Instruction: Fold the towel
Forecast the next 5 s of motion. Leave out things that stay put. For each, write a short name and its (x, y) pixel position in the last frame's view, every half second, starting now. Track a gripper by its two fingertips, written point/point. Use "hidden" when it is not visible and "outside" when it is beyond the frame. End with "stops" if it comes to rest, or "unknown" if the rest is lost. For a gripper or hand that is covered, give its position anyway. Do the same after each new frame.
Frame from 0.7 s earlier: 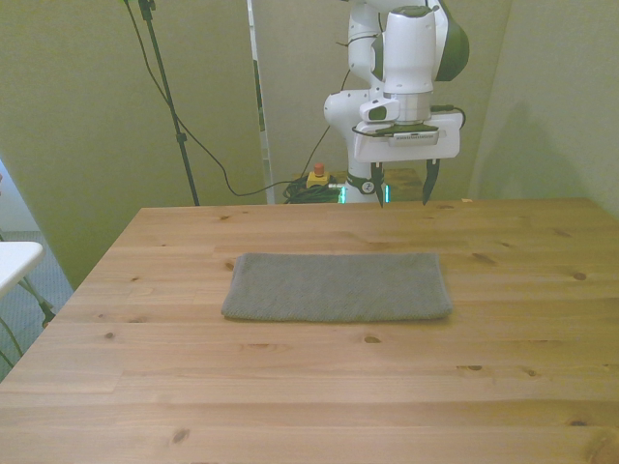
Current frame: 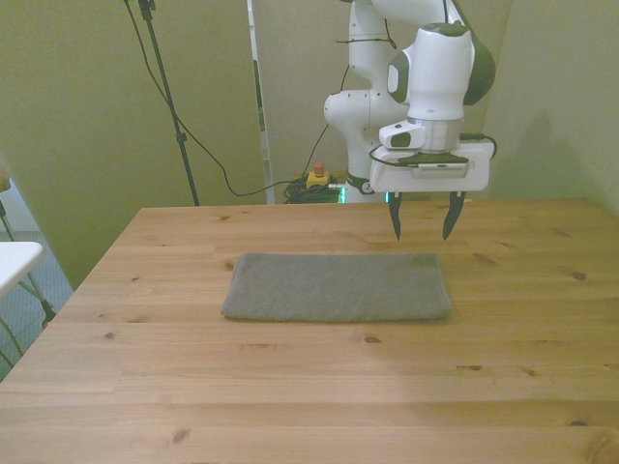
gray towel: (338, 287) (338, 287) (338, 287) (338, 287) (338, 287) (337, 288) (336, 288) (336, 289) (333, 287) (329, 285) (307, 284)
gripper: (398, 234)/(441, 234) (420, 264)/(462, 279) (443, 270)/(482, 288) (422, 261)/(457, 282) (405, 259)/(437, 282) (387, 261)/(418, 285) (390, 270)/(422, 291) (402, 280)/(418, 290) (406, 277)/(411, 281) (389, 255)/(389, 255) (344, 256)/(344, 256)

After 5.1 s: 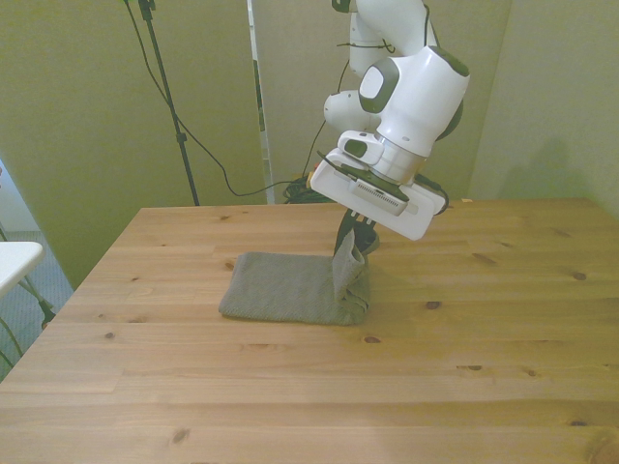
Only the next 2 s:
gripper: (339, 256)/(339, 256) (320, 237)/(320, 237) (290, 233)/(291, 234) (303, 266)/(303, 266) (305, 254)/(310, 255)

